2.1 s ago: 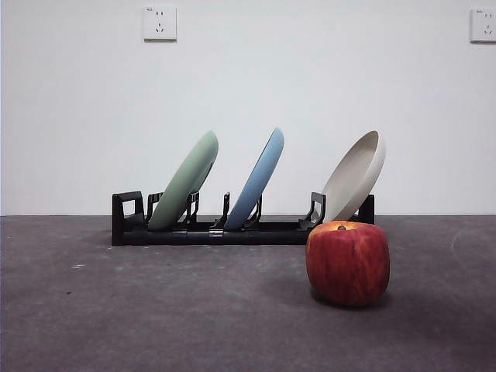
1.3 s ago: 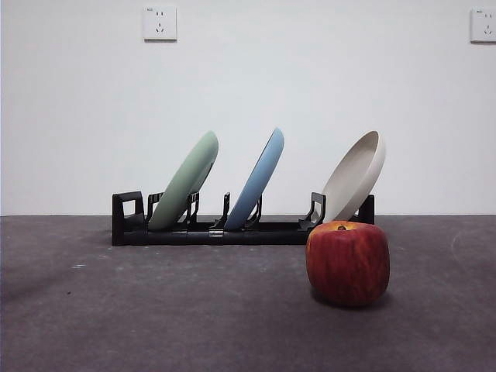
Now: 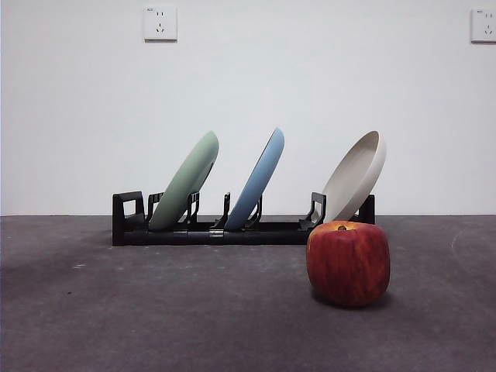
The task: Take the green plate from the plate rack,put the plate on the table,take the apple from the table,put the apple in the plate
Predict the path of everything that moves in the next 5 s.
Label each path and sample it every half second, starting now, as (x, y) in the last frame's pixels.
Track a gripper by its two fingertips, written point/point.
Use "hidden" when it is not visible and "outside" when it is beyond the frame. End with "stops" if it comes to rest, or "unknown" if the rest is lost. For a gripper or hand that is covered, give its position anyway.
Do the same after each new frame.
green plate: (184, 181) (184, 181) (184, 181) (184, 179) (186, 146) (166, 81) (150, 121) (175, 232) (184, 270) stops
left gripper: outside (150, 72)/(195, 47) (189, 157)/(232, 149) (196, 161)/(220, 159) (201, 121)/(207, 123) (185, 45)/(190, 49) (178, 94)/(183, 101) (190, 230)/(193, 242) (193, 273)/(221, 307) (194, 136)/(231, 153) (194, 22)/(228, 16)

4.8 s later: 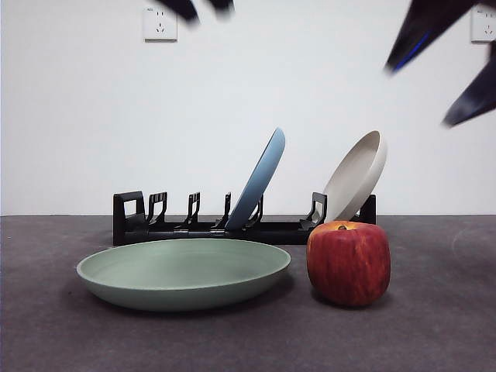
red apple: (348, 263) (348, 263) (350, 257) (295, 143) (198, 225) (195, 243) (189, 247) stops
right gripper: (389, 72)/(445, 125) (312, 243)/(382, 245) (320, 276)/(381, 264) (261, 154)/(322, 153) (168, 242)/(226, 232) (166, 264)/(224, 246) (165, 222)/(235, 215) (311, 39)/(363, 57) outside outside outside

